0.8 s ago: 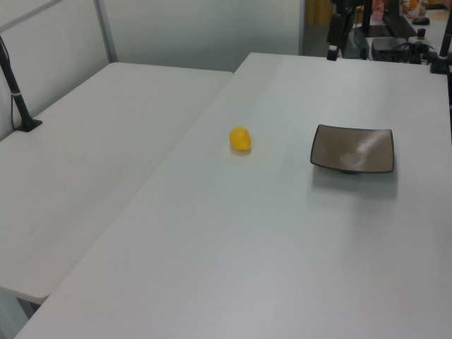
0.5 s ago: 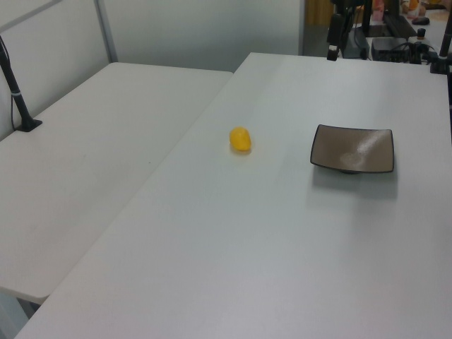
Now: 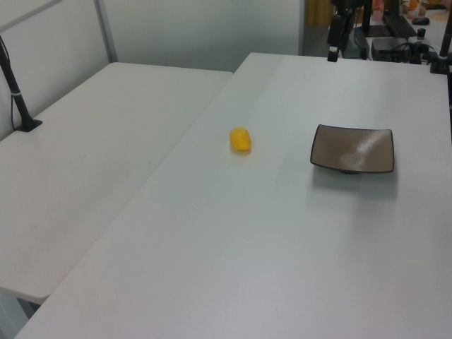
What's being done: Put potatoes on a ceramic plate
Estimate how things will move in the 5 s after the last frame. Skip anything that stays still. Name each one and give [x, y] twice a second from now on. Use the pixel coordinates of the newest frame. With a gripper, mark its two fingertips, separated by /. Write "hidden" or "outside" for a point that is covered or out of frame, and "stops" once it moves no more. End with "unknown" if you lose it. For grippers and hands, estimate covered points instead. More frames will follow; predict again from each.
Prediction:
gripper: [340, 51]/[332, 62] [341, 54]/[330, 64] [326, 58]/[306, 64] [312, 54]/[290, 60] [288, 75]/[266, 81] [266, 92]/[242, 96] [257, 117]/[233, 123] [249, 123]/[226, 129] [250, 128]/[227, 135] [253, 134]/[231, 143] [248, 139]/[234, 145]

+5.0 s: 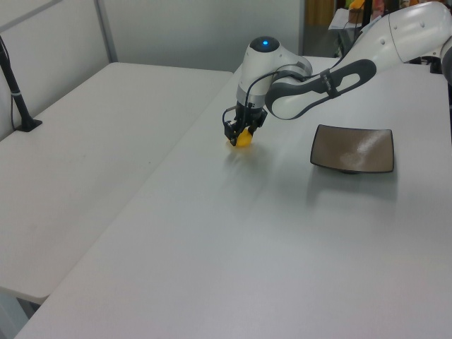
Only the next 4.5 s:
yellow potato: [241, 137] [248, 96] [283, 73] [330, 82] [348, 113] [351, 134] [353, 152] stops
gripper: [248, 139]/[234, 145] [251, 104]/[235, 109] [292, 74]/[279, 80] [341, 78]/[335, 87] [356, 114]/[353, 123] [355, 140]/[353, 150] [357, 138]/[354, 153] [351, 106]/[346, 120] [349, 50]/[340, 62] [351, 51]/[341, 63]

